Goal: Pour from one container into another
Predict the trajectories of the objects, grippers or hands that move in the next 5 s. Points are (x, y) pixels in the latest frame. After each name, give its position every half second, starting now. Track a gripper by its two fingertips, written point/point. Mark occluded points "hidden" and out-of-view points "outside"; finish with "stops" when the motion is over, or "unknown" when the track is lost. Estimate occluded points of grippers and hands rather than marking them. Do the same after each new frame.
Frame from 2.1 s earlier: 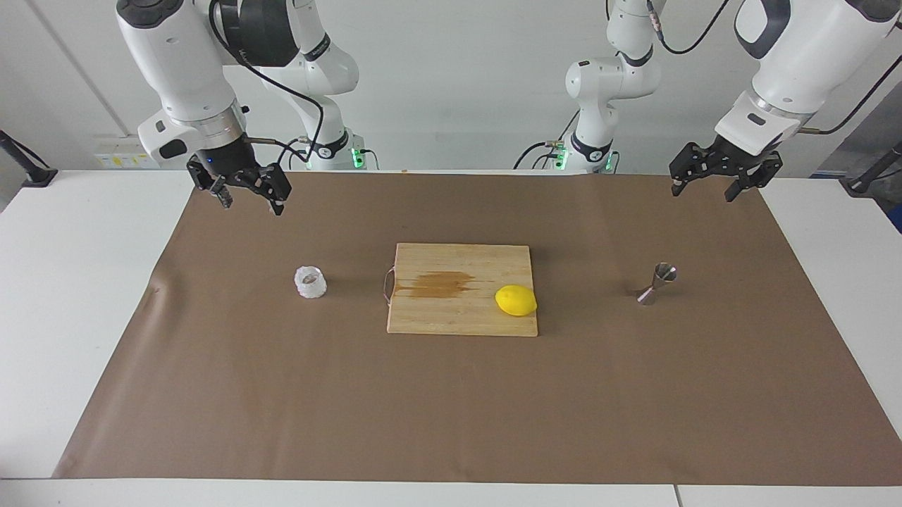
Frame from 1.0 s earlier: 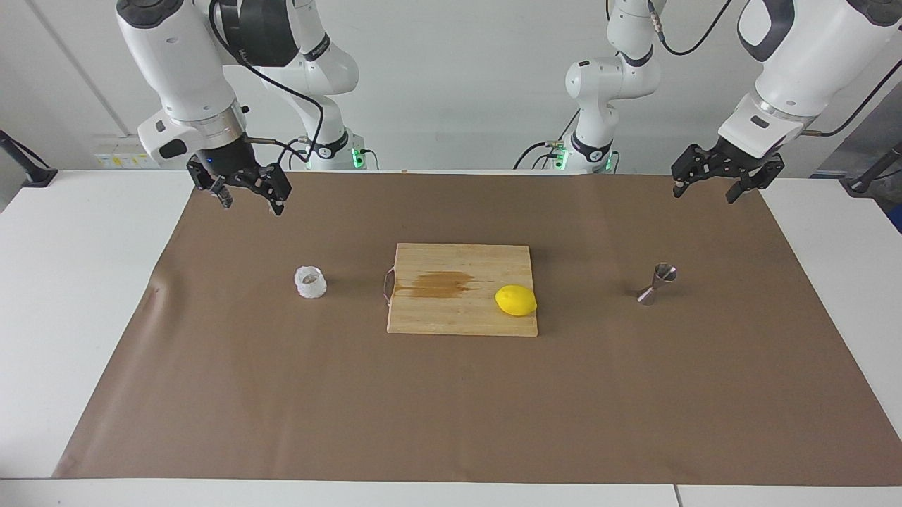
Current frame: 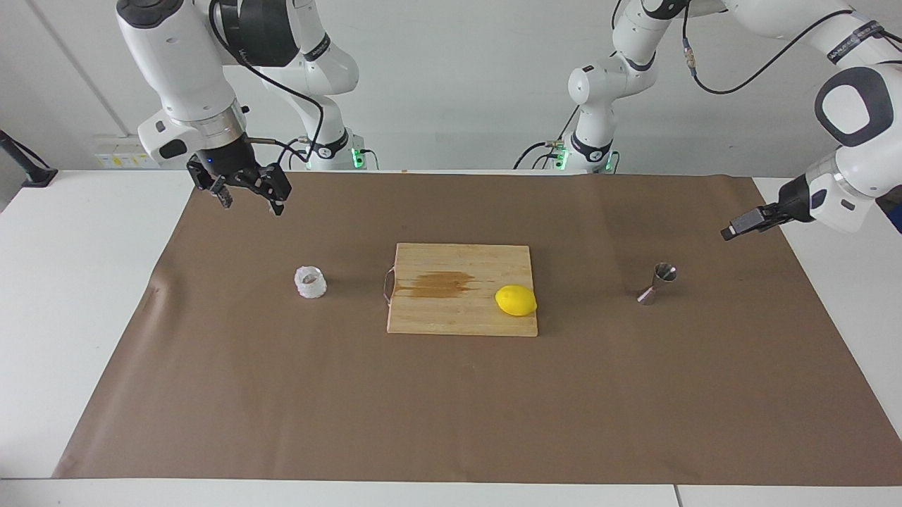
robot's left gripper: (728, 236)/(759, 228) (717, 267)/(733, 252) (704, 293)/(705, 269) (694, 297)/(690, 268) (681, 295)/(674, 265) (672, 291)/(665, 261) (664, 294)/(657, 264) stops

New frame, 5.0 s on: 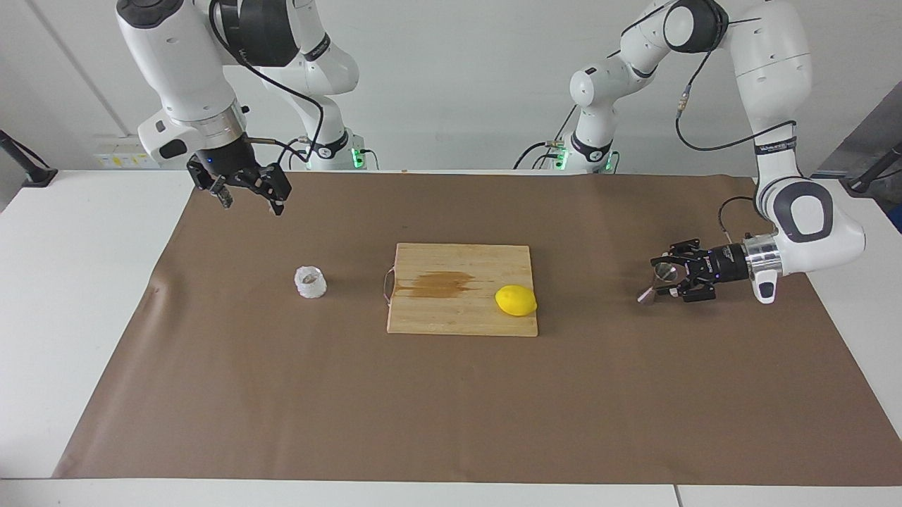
metal jigger: (657, 283) (657, 283) (657, 283) (657, 283) (657, 283) (658, 284) (658, 284) (658, 283) (651, 277) (632, 262) (577, 257)
robot's left gripper: (660, 292)/(654, 266) (660, 290)/(654, 265) (660, 287)/(655, 266) (660, 287)/(655, 266) (659, 285)/(655, 268) (658, 283)/(654, 270) (658, 283)/(655, 270) (657, 284)/(654, 270) (648, 278)/(645, 263) (630, 256)/(628, 244) (567, 254)/(565, 240)

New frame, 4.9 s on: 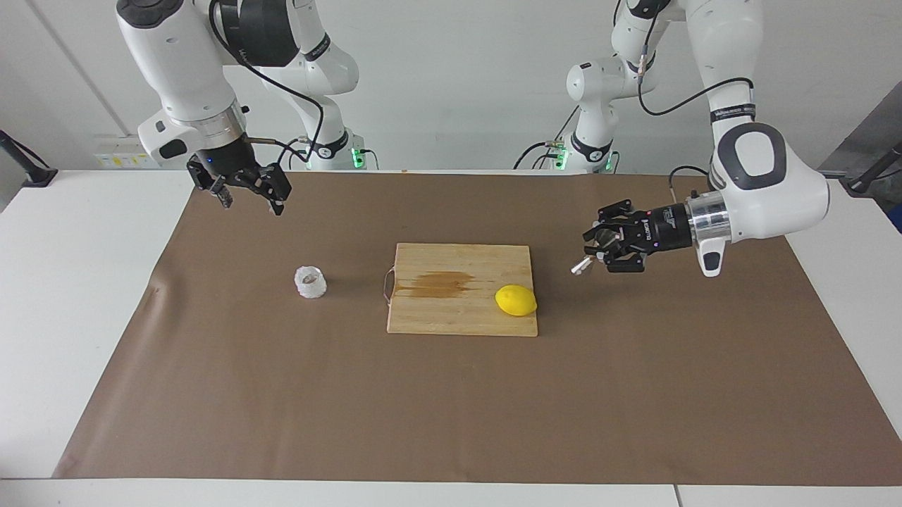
metal jigger: (592, 256) (521, 262) (471, 265) (448, 267) (440, 268) stops
robot's left gripper: (585, 252)/(583, 239) (507, 261)/(505, 248) (458, 265)/(456, 253) (431, 270)/(429, 259) (430, 272)/(427, 260) (428, 273)/(424, 257) (429, 277)/(422, 251) (432, 280)/(421, 246) (438, 268)/(431, 231) (491, 270)/(487, 232) (561, 280)/(557, 241)

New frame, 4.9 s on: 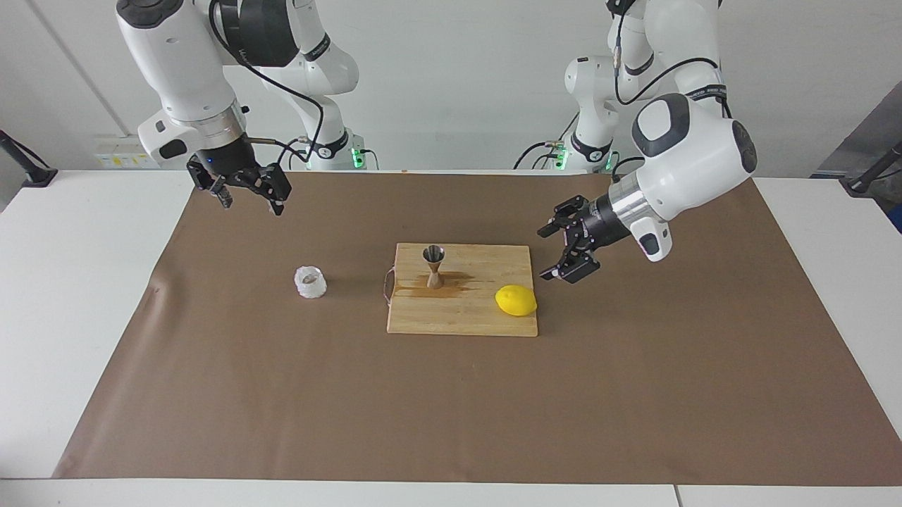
robot's left gripper: (548, 275)/(544, 237) (596, 298)/(589, 259) (651, 305)/(642, 268) (675, 309)/(675, 274) (680, 288)/(698, 261) (672, 255)/(710, 242) (664, 219)/(712, 219) (661, 199)/(709, 200) (663, 194)/(711, 195) (676, 192)/(728, 196) (685, 191)/(737, 195)
robot's right gripper: (231, 204)/(278, 211) (231, 204)/(278, 211) (230, 202)/(278, 209) (226, 200)/(273, 208) (228, 202)/(275, 209) (238, 226)/(285, 219) (245, 255)/(286, 234) (254, 270)/(285, 242) (268, 284)/(285, 252) (290, 294)/(296, 262) (300, 300)/(305, 269)

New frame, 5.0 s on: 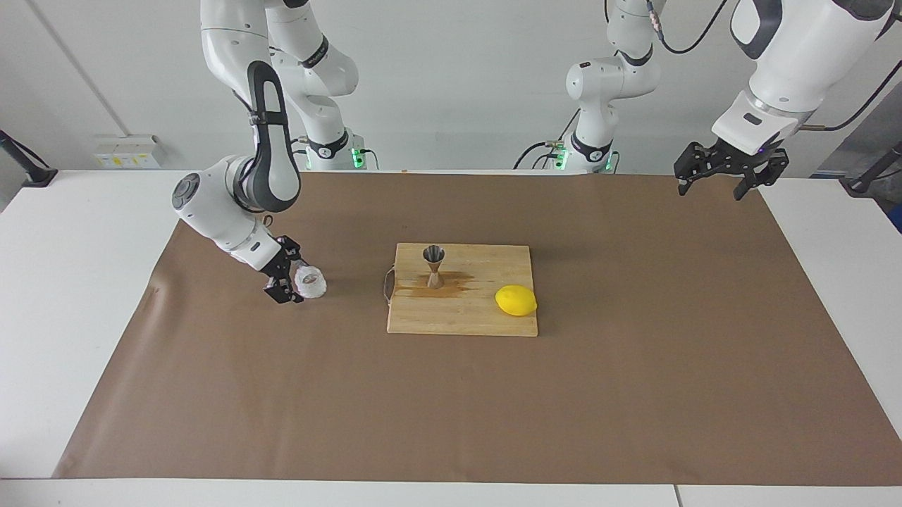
small white cup: (310, 282) (311, 282) (311, 282) (311, 282) (311, 283) (327, 282) (353, 275) (372, 266) (391, 257) (397, 253) (406, 252)
robot's right gripper: (301, 300)/(306, 269) (306, 301)/(312, 271) (312, 301)/(316, 272) (317, 297)/(320, 280) (316, 298)/(319, 281) (332, 298)/(336, 281) (360, 292)/(365, 273) (384, 283)/(388, 264) (393, 275)/(397, 256) (398, 270)/(400, 253) (407, 268)/(407, 251)

